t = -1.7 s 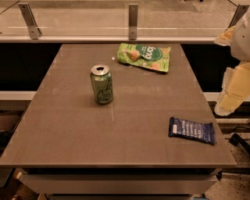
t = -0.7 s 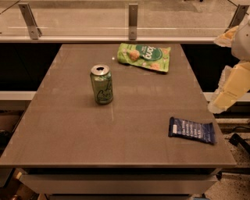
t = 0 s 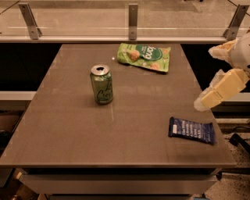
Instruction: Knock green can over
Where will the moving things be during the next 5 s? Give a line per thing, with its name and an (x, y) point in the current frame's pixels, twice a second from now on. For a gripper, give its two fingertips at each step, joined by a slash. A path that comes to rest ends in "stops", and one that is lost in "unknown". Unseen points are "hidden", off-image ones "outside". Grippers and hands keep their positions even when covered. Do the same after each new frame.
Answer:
robot gripper: (197, 106)/(210, 51) (184, 104)/(198, 54) (176, 104)/(191, 56) (171, 104)/(187, 57) (165, 105)/(182, 57) (153, 109)/(171, 63) (141, 114)/(161, 68) (130, 112)/(150, 67) (121, 110)/(143, 66) (112, 109)/(137, 67) (104, 107)/(131, 67)

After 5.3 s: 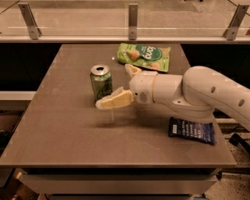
green soda can: (102, 84) (102, 84) (102, 84) (101, 85) (100, 86) (100, 84) (102, 79) (108, 73) (114, 71) (119, 71) (121, 71)
robot gripper: (98, 105)/(126, 66) (89, 102)/(117, 65) (83, 98)/(107, 68) (87, 90)/(99, 74) (87, 88)/(98, 74) (87, 87)/(98, 73) (89, 82)/(100, 68) (96, 78)/(107, 64) (102, 77)/(113, 63) (108, 78)/(118, 64) (111, 79)/(120, 64)

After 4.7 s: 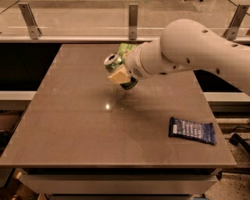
green soda can: (121, 71) (122, 71) (121, 72) (119, 73) (120, 76) (122, 79) (125, 83) (126, 85) stops
robot gripper: (110, 79)/(120, 64) (112, 79)/(121, 64) (112, 81)/(121, 66) (112, 84)/(120, 68) (113, 87)/(121, 70) (116, 91)/(122, 73) (120, 94)/(125, 76) (122, 96)/(125, 78) stops

